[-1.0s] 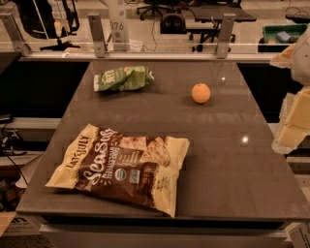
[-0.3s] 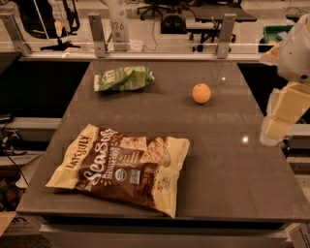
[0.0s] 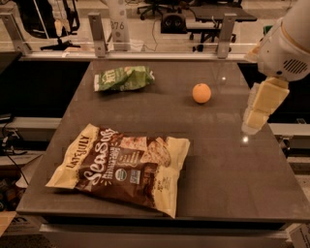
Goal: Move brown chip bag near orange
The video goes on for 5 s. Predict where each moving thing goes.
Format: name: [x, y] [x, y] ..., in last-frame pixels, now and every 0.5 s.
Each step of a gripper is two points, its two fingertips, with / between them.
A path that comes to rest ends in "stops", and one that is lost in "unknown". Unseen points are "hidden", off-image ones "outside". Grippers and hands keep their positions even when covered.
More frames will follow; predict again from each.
orange: [201, 93] [201, 93] [201, 93] [201, 93] [201, 93] [201, 93] [201, 93] [200, 89] [195, 85] [184, 85] [176, 86]
robot gripper: [248, 131]/[248, 114] [232, 118]/[231, 103] [221, 111]/[222, 98] [213, 109]/[215, 95] [207, 108]/[209, 93] [201, 108]/[205, 92] [198, 103]/[200, 91] [197, 97]/[198, 89] [192, 93]/[193, 85] [181, 94]/[183, 85] [173, 95]/[175, 86]

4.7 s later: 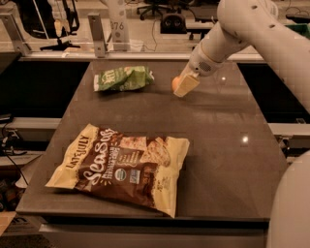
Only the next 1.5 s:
orange: [181, 85] [174, 86] [167, 87] [163, 85]
robot gripper: [178, 94]/[179, 86] [170, 95]/[172, 86] [163, 96]/[165, 87] [160, 94]/[162, 85]

